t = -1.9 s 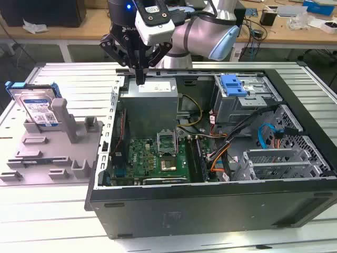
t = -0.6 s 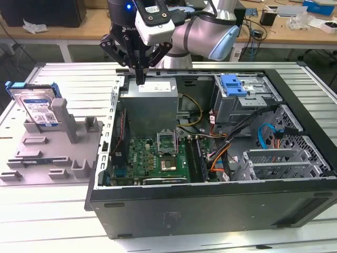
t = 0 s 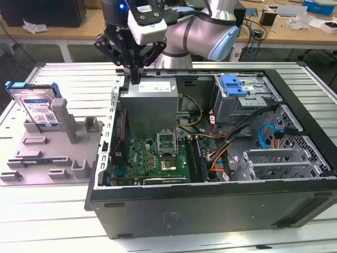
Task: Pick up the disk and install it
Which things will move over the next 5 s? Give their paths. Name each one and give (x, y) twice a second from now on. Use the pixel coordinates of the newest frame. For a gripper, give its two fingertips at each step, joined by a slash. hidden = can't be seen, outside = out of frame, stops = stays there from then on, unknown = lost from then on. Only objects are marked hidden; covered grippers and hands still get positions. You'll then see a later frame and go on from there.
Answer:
gripper: (137, 83)/(136, 83) (129, 84)/(129, 84) (119, 83)/(119, 83) (111, 83)/(111, 83) (104, 82)/(104, 82) (95, 82)/(95, 82) (84, 82)/(83, 82) (75, 81)/(75, 81) (70, 76)/(70, 76) (65, 73)/(64, 73) (57, 70)/(57, 70)

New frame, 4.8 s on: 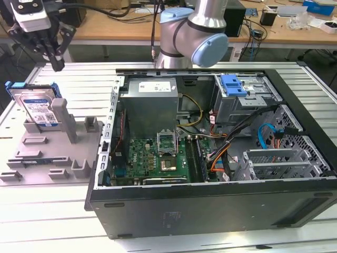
gripper: (59, 71)/(59, 71) (53, 69)/(53, 69) (46, 68)/(46, 68) (35, 67)/(34, 67) (24, 67)/(24, 67) (22, 67)/(21, 67) stops

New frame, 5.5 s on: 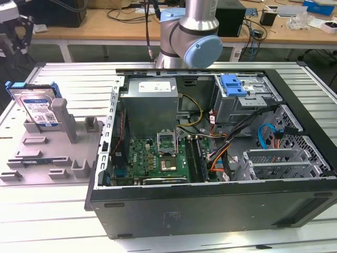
gripper: (24, 66)/(18, 67) (28, 65)/(12, 68) (28, 64)/(11, 69) (28, 64)/(11, 70) (27, 64)/(11, 70) (27, 64)/(11, 71) (26, 63)/(11, 71) (25, 64)/(11, 72) stops

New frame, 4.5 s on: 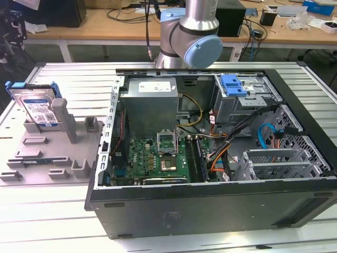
gripper: (23, 64)/(13, 73) (22, 65)/(13, 74) (20, 66)/(12, 75) (20, 68)/(11, 77) (19, 68)/(11, 77) (21, 68)/(13, 77) (21, 68)/(13, 77) (21, 69)/(14, 78) (20, 70)/(14, 79) (20, 71)/(14, 80) (19, 73)/(13, 82)

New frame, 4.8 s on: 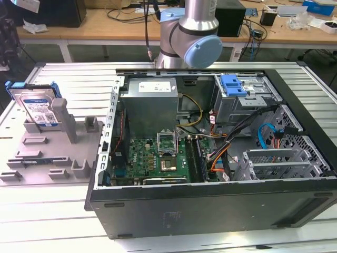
gripper: (19, 72)/(14, 81) (19, 74)/(14, 83) (20, 74)/(14, 83) (21, 75)/(15, 84) (21, 76)/(15, 85) (22, 77)/(16, 86) (22, 78)/(17, 87) (23, 80)/(17, 89) (24, 80)/(18, 90) stops

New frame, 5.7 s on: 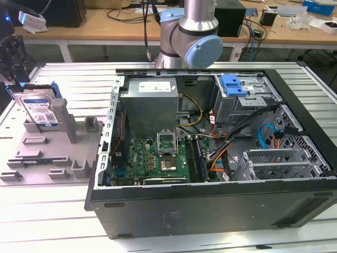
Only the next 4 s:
gripper: (26, 85)/(19, 94) (26, 85)/(20, 95) (26, 86)/(20, 95) (27, 87)/(21, 97) (27, 89)/(21, 98) (28, 90)/(22, 99) (28, 91)/(23, 100) stops

